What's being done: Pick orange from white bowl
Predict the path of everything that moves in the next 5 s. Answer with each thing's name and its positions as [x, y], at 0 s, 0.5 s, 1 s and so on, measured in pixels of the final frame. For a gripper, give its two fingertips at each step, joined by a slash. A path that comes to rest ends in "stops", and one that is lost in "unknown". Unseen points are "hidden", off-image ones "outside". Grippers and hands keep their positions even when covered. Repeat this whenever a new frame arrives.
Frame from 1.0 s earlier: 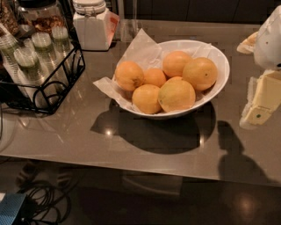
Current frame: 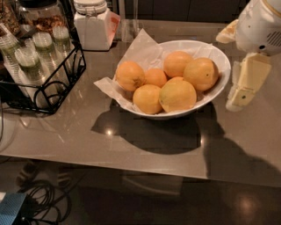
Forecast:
robot gripper: [217, 40]/[232, 108] [202, 30]/[220, 93] [196, 26]/[215, 86] [193, 28]/[210, 81] [192, 39]/[202, 75] [195, 46]/[201, 75] [209, 44]/[216, 88] [204, 48]/[210, 88] [200, 51]/[205, 87] [200, 55]/[205, 90] [199, 57]/[201, 89]

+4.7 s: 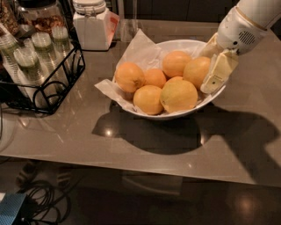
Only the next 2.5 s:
orange: [201, 73] [200, 72] [200, 72] [201, 68] [213, 56] [238, 56]
robot gripper: [200, 56]/[204, 91] [198, 58]/[200, 89] [197, 58]/[198, 88] [196, 55]/[199, 85] [205, 44]/[211, 76] [227, 39]/[231, 80]

